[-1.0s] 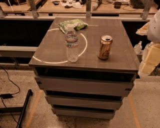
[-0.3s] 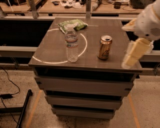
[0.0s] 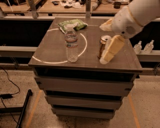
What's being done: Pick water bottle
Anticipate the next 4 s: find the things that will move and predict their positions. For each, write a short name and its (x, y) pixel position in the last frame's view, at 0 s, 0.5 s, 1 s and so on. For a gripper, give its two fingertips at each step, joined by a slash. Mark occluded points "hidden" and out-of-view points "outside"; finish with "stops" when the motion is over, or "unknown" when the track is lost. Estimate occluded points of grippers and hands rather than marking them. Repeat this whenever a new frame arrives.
clear plastic water bottle: (72, 44) (72, 44) (72, 44) (72, 44) (72, 44) (72, 44) (72, 44) (72, 41) (72, 39)
robot gripper: (102, 62)/(100, 27) (88, 59)/(86, 25) (83, 58)/(82, 24) (78, 55)/(82, 23) (70, 52)/(78, 22) (69, 49)/(75, 27) (67, 46)/(72, 32) (67, 42)/(72, 31) (67, 40)/(73, 28)

